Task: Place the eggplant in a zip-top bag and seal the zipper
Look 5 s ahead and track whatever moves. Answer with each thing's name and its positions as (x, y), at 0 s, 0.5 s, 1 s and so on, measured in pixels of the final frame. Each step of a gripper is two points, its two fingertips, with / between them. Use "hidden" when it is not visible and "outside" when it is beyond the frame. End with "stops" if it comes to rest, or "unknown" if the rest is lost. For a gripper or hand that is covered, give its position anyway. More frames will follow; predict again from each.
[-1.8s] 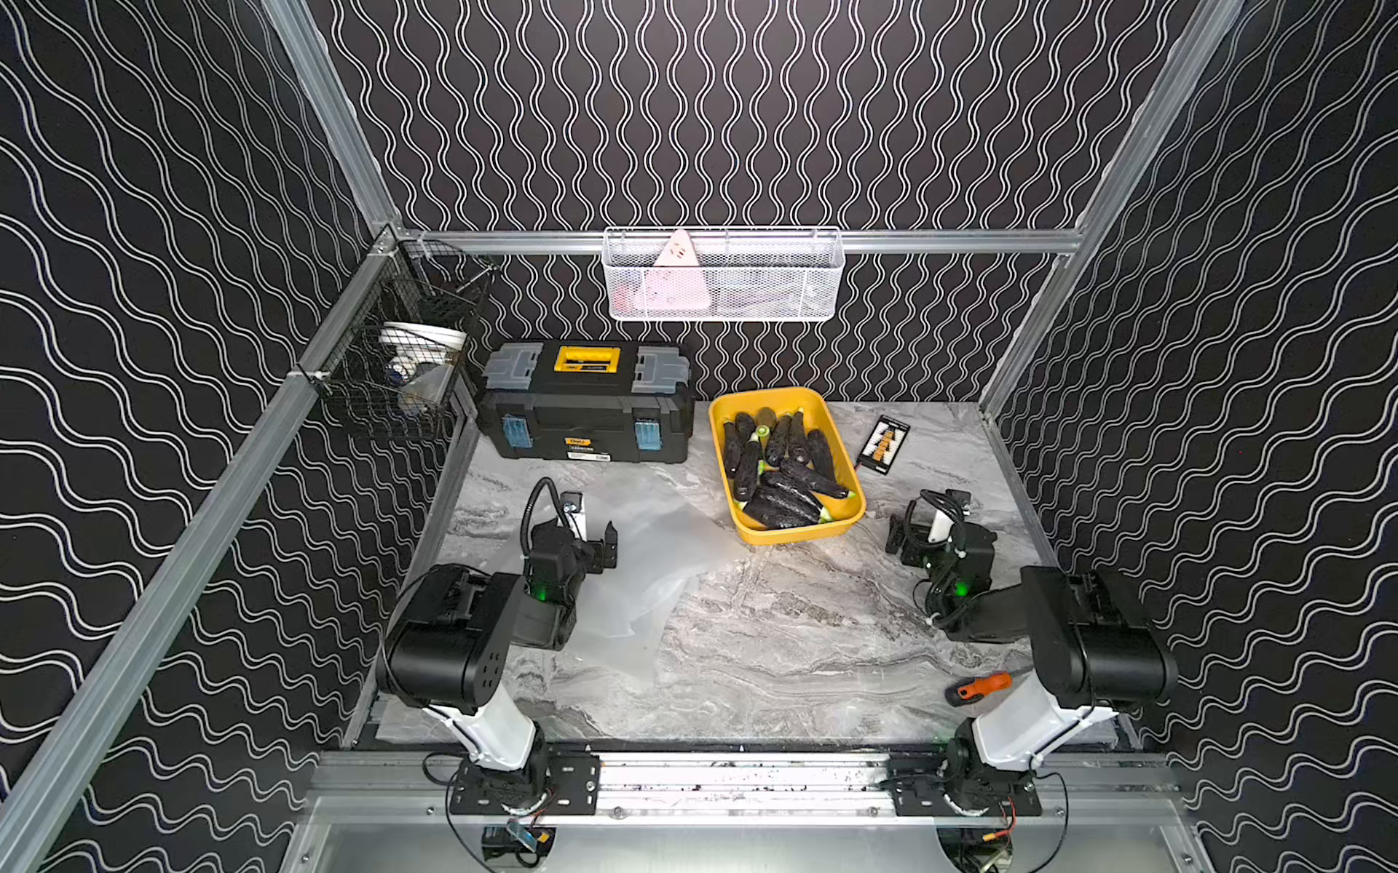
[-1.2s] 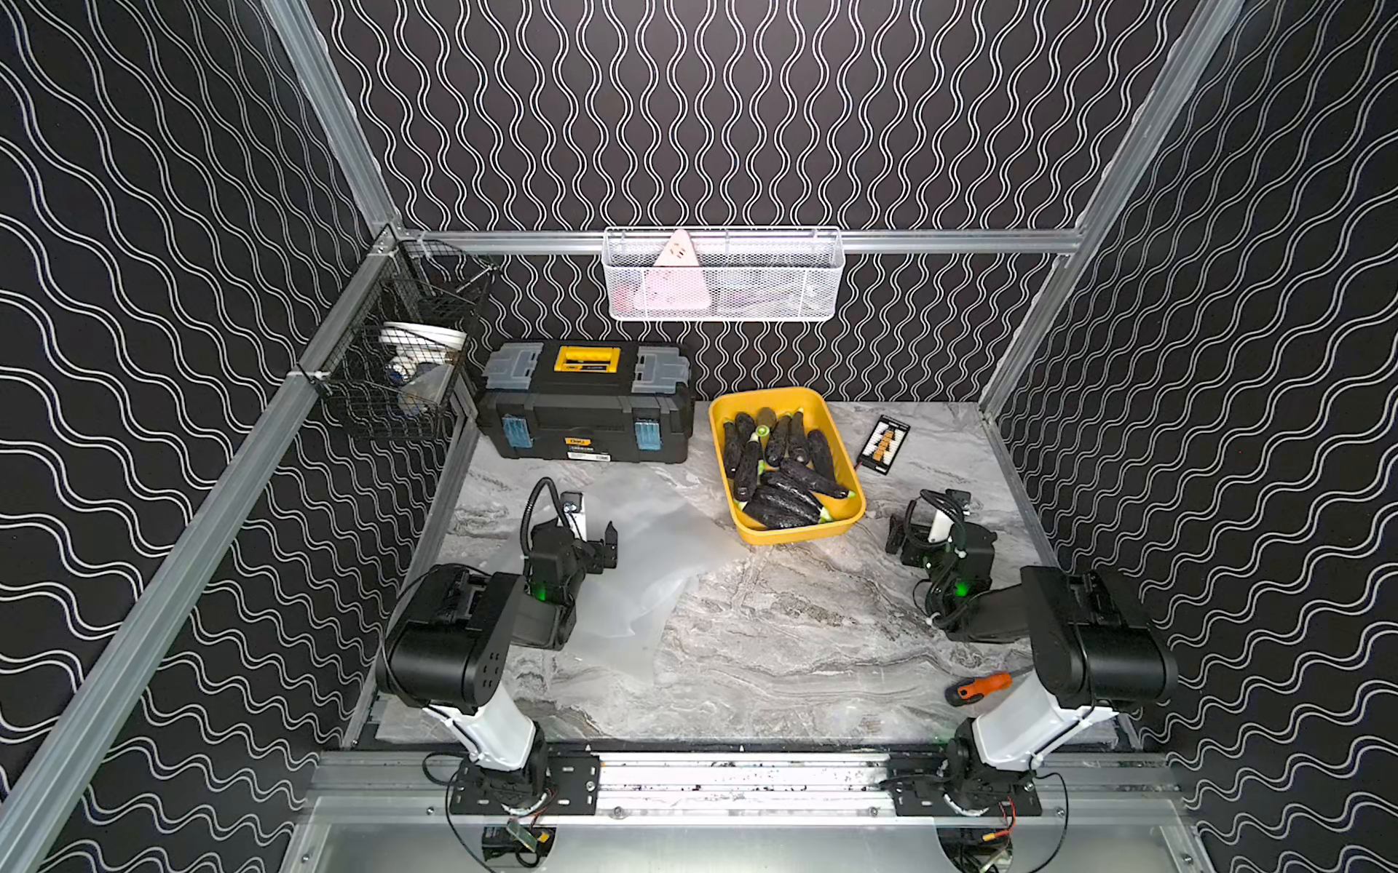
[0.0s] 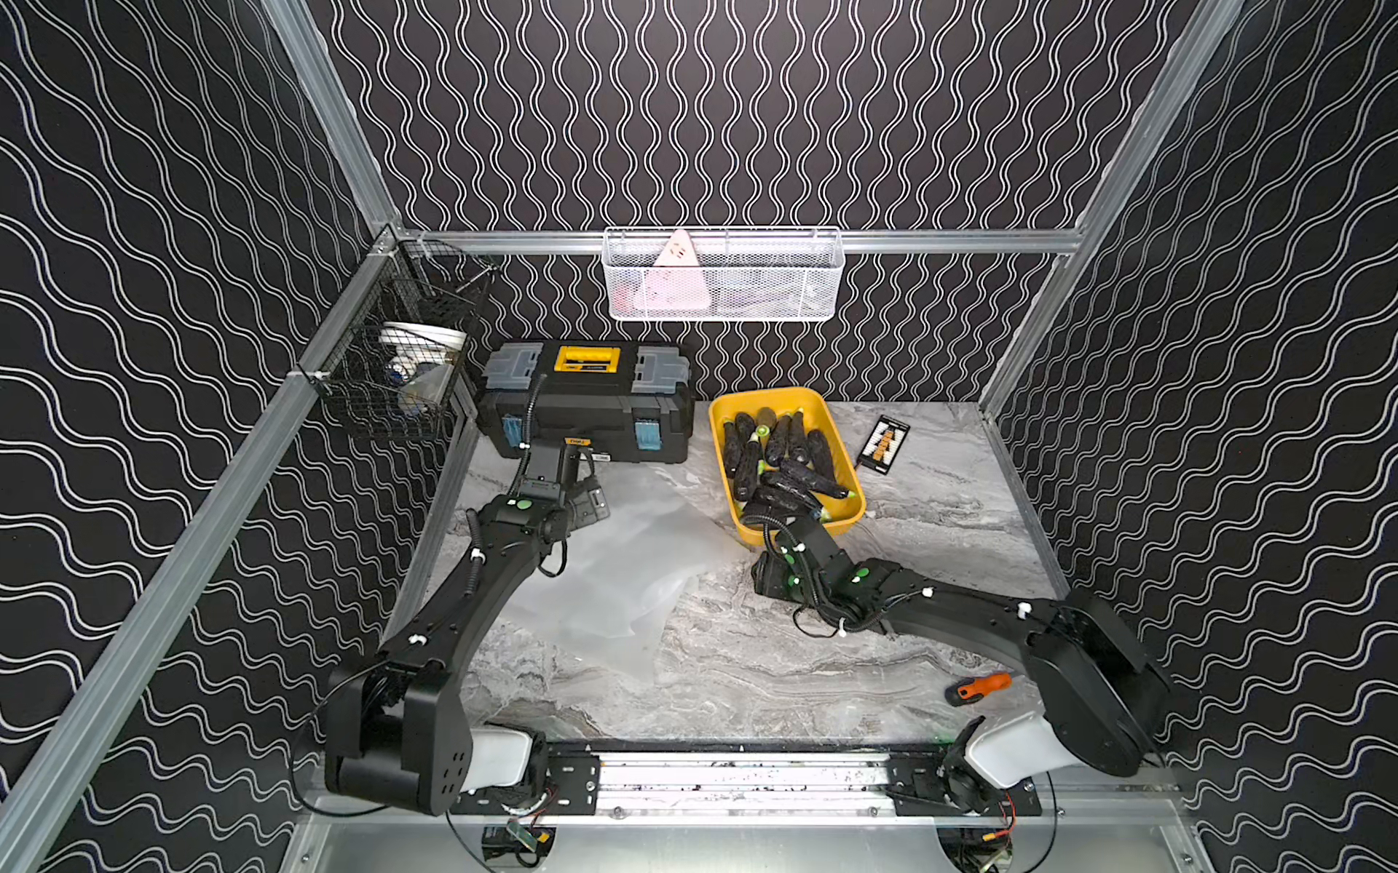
clear zip-top bag: (625, 559) (625, 559) (625, 559) (625, 559) (635, 556) (727, 560) (814, 571) (818, 579) (820, 590) (823, 613) (825, 637)
robot's left gripper: (539, 515)/(593, 497) (546, 530)/(600, 513) (545, 532)/(600, 515) (550, 531)/(604, 514) (550, 528)/(603, 511) (554, 520)/(607, 504) (617, 533)/(668, 528) (690, 523)/(733, 525) (716, 541)/(732, 542) (741, 581)/(743, 582) (748, 656)/(749, 658)
robot's right gripper: (753, 569)/(785, 575) (730, 556)/(755, 572) (723, 542)/(743, 560) (713, 535)/(728, 554) (721, 523)/(721, 523) (838, 551)/(838, 551) (908, 548)/(938, 570) (824, 538)/(852, 551) (827, 542)/(853, 554) (816, 529)/(844, 541) (809, 577)/(833, 590)

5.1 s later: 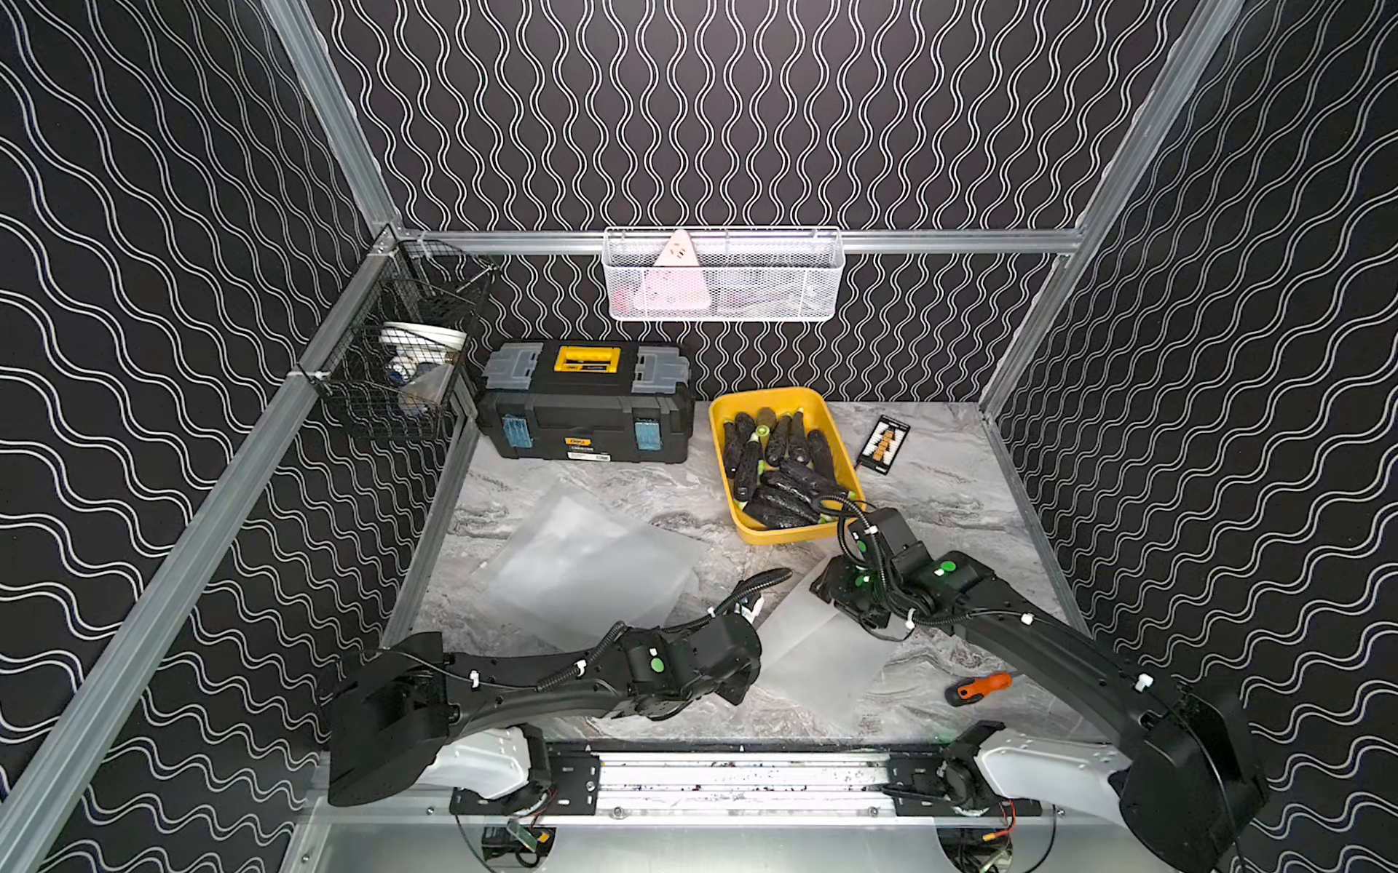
clear zip-top bag: (826, 642) (824, 639) (826, 641) (826, 642) (804, 635) (802, 631) (794, 631) (783, 627) (768, 621) stops
robot's left gripper: (745, 654)/(746, 655) (759, 650)/(761, 651) (765, 655)/(766, 656) (762, 649)/(781, 663) (763, 611)/(792, 623) (762, 606)/(784, 612) (754, 596)/(777, 601) (764, 600)/(767, 600) (731, 587)/(732, 587) stops
robot's right gripper: (812, 587)/(836, 602) (798, 581)/(815, 594) (811, 599)/(815, 602) (812, 601)/(813, 601) (790, 603)/(791, 603) (783, 595)/(783, 595) (784, 601)/(784, 601) (777, 596)/(778, 596) (773, 585)/(781, 589) (742, 578)/(760, 585) (745, 592)/(759, 596)

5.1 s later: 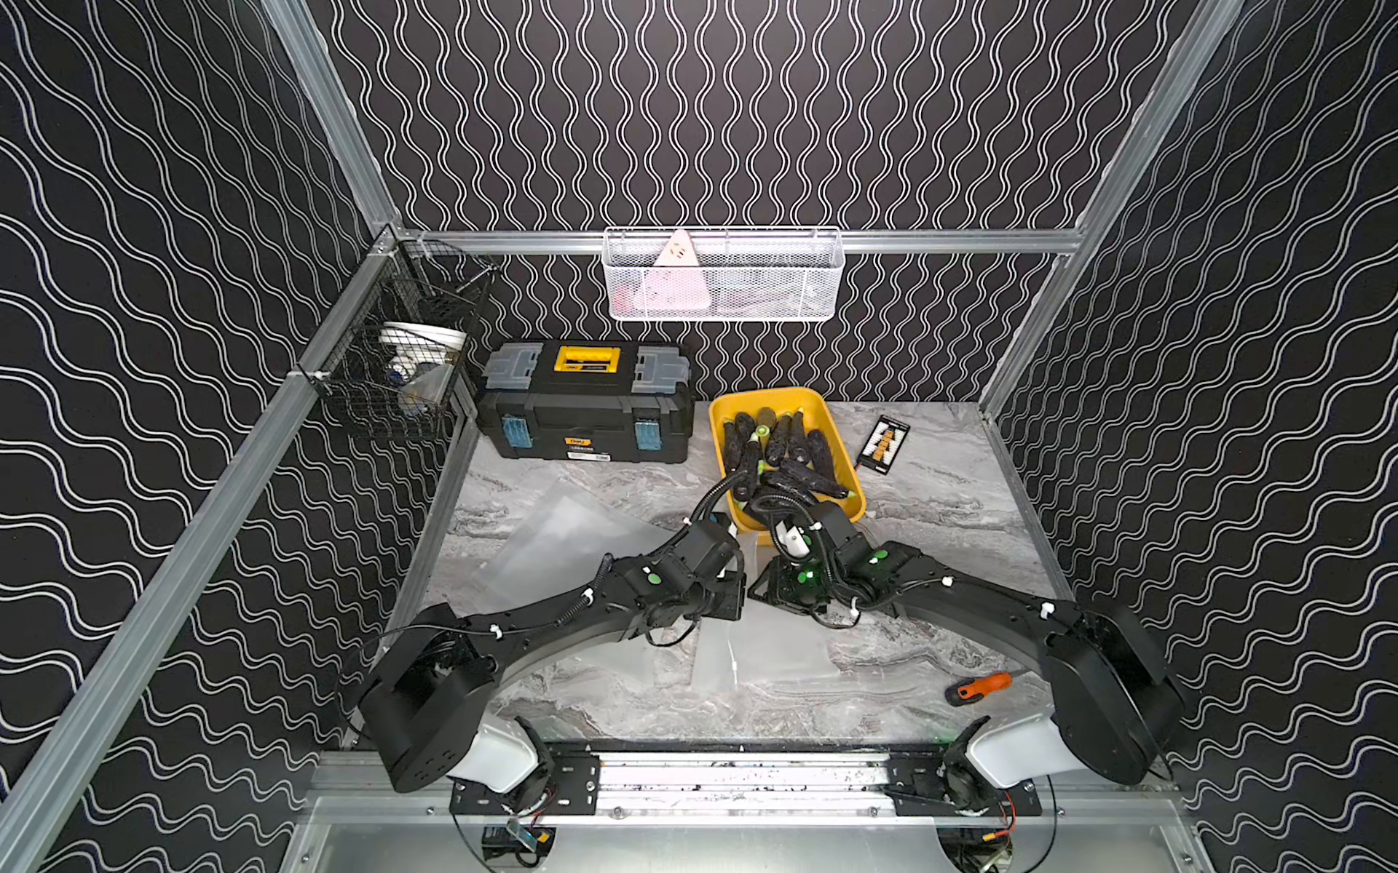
clear zip-top bag: (762, 624) (762, 626) (741, 602) (673, 530) (656, 539) (662, 556) (665, 570) (652, 572) (630, 573) stops
robot's left gripper: (737, 594)/(738, 594) (739, 596)/(740, 597) (733, 566)/(735, 566) (691, 462)/(693, 462) (677, 480)/(679, 480) (719, 552)/(721, 552) (728, 555)/(729, 555) (693, 546)/(694, 547) (663, 549)/(665, 549) (677, 553)/(678, 553) (681, 556)/(682, 556)
robot's right gripper: (748, 594)/(762, 599) (744, 582)/(760, 588) (737, 562)/(738, 562) (664, 495)/(664, 495) (657, 515)/(657, 515) (739, 533)/(749, 540) (728, 546)/(748, 556) (730, 548)/(742, 553) (685, 539)/(695, 543) (733, 492)/(753, 504) (745, 479)/(768, 490)

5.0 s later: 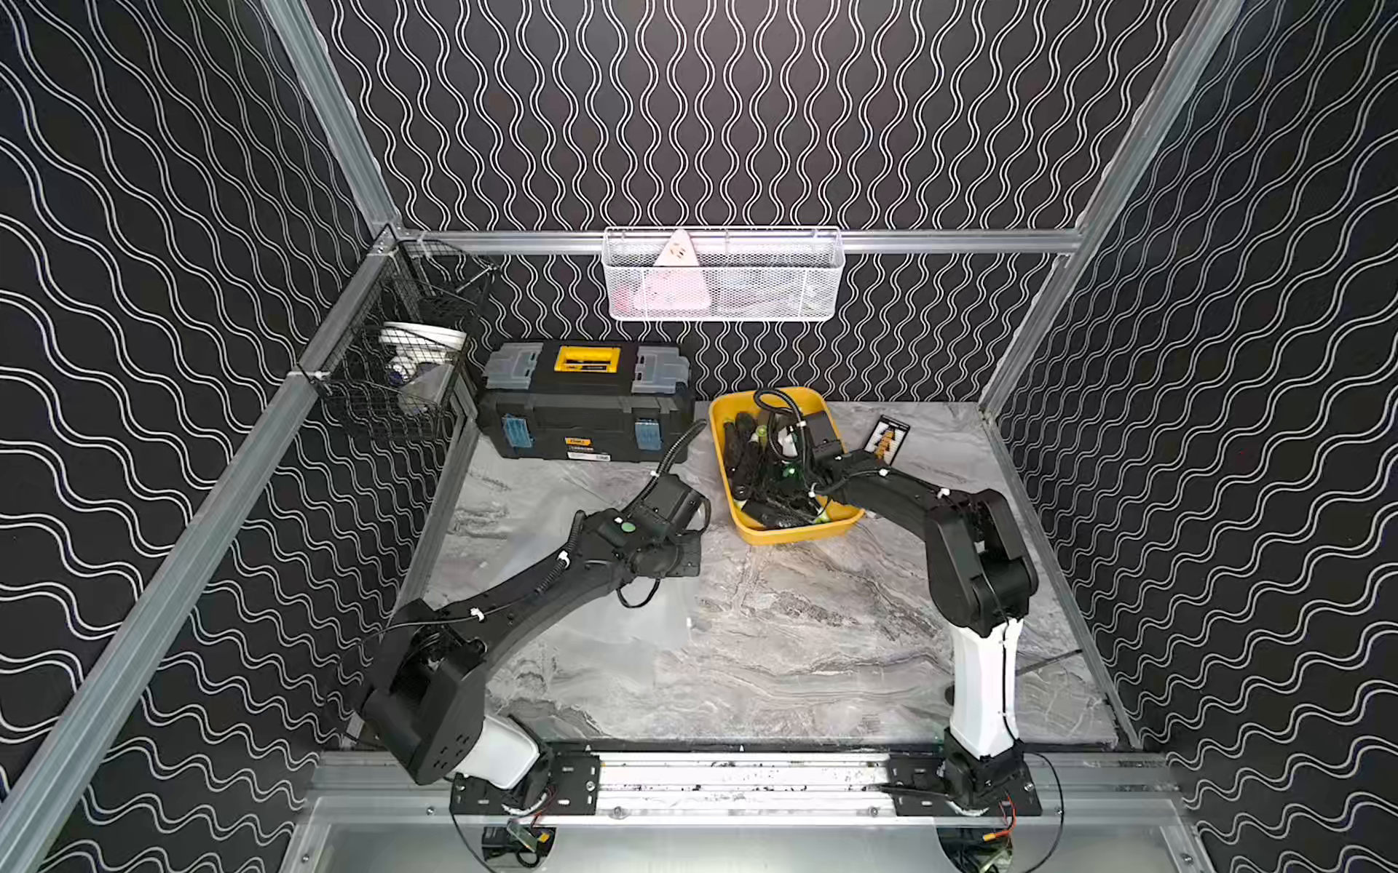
dark purple eggplant: (747, 467) (745, 461) (745, 447) (737, 506) (713, 511) (712, 499) (716, 499) (718, 521) (717, 544) (719, 567) (761, 591)
robot's right gripper: (743, 480)/(766, 491) (735, 476)/(755, 487) (740, 476)/(752, 482) (745, 527)/(756, 531) (706, 556)/(716, 561) (711, 533)/(721, 537) (704, 533)/(715, 537) (711, 550)/(725, 554) (698, 553)/(715, 555) (693, 573)/(709, 571) (747, 531)/(770, 534)

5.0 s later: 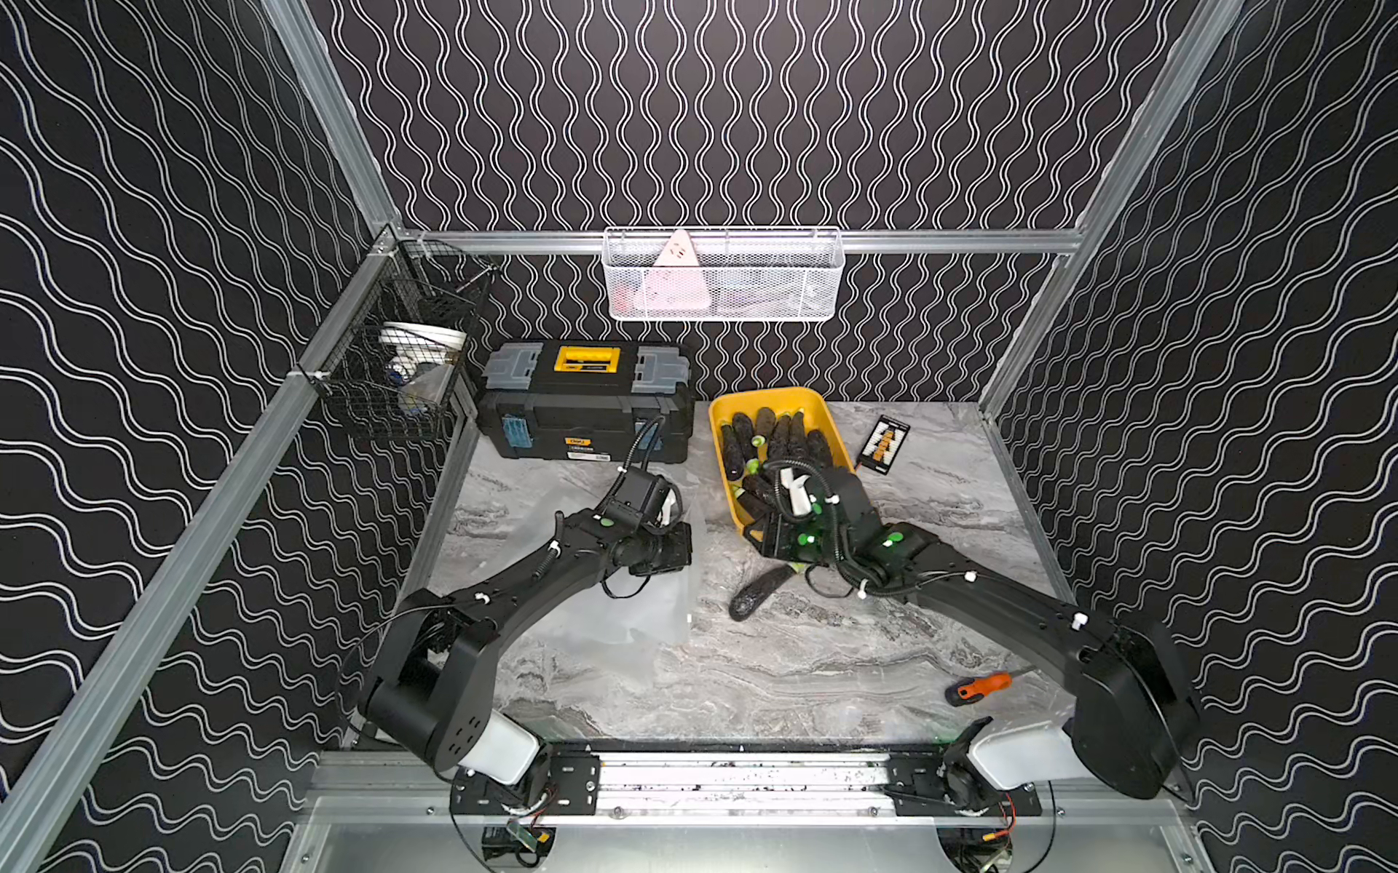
dark purple eggplant: (760, 591) (767, 591) (767, 591) (768, 593) (770, 594) (763, 573) (737, 531) (718, 510) (712, 503) (710, 518) (706, 528)
robot's right gripper: (742, 534)/(764, 537) (784, 573)/(811, 588) (768, 568)/(793, 589) (759, 576)/(784, 596) (766, 588)/(784, 602) (767, 568)/(778, 578) (724, 513)/(737, 518) (710, 493)/(723, 496) (701, 489)/(715, 493) (701, 511)/(716, 513) (692, 526)/(709, 527)

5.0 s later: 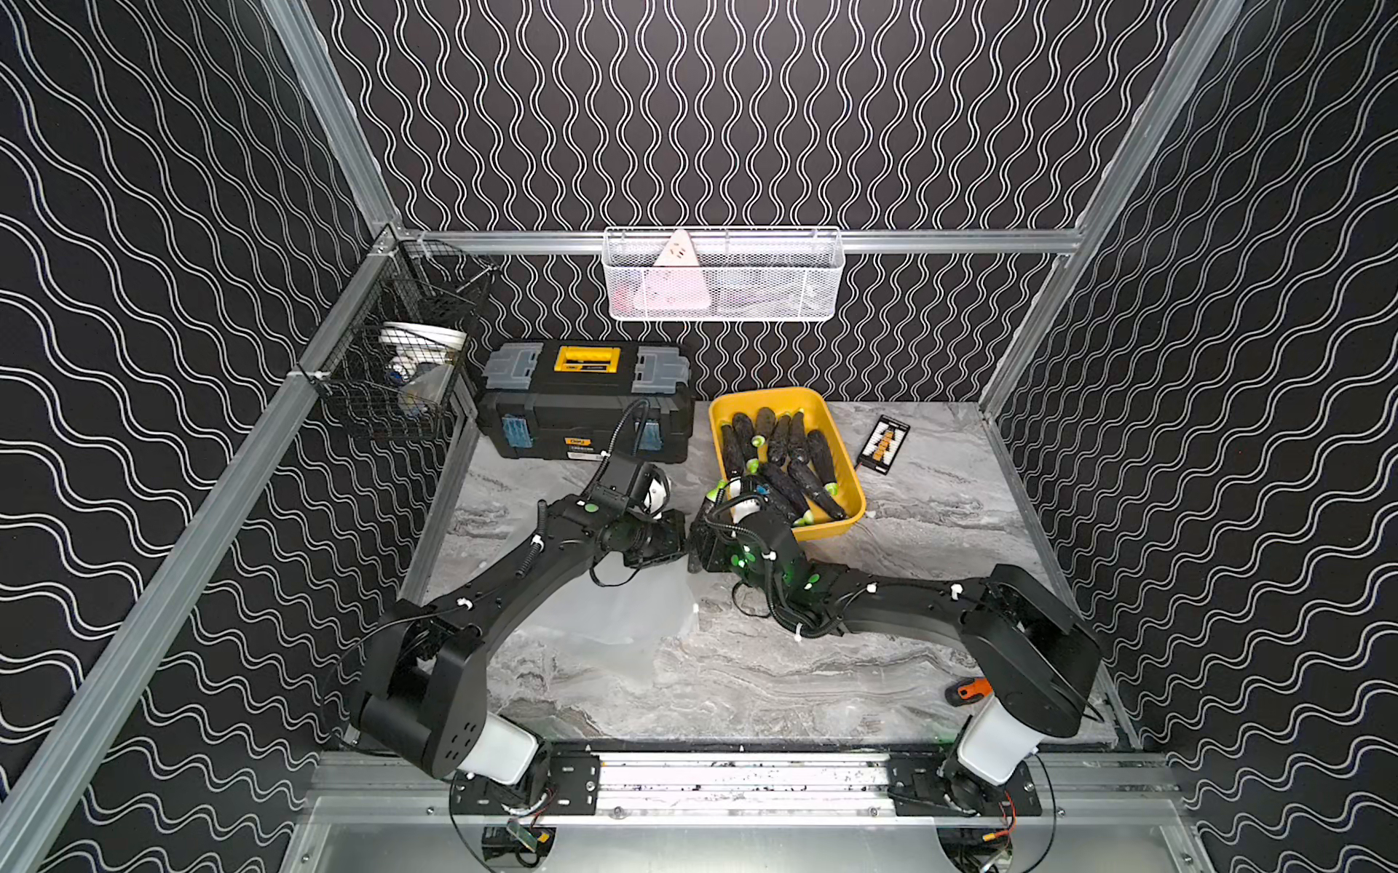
dark purple eggplant: (706, 528) (701, 513) (682, 498) (675, 495) (675, 500) (676, 504) (688, 498) (682, 535) stops
robot's left gripper: (689, 548)/(690, 548) (686, 539)/(686, 539) (677, 526)/(678, 525) stops
robot's right gripper: (692, 526)/(708, 527) (697, 506)/(712, 509) (675, 504)/(693, 505) (673, 503)/(705, 502) (686, 470)/(718, 471) (681, 469)/(693, 470) (694, 464)/(703, 464) (676, 509)/(685, 508) (681, 493)/(707, 492) (694, 505)/(710, 505) (689, 509)/(706, 511)

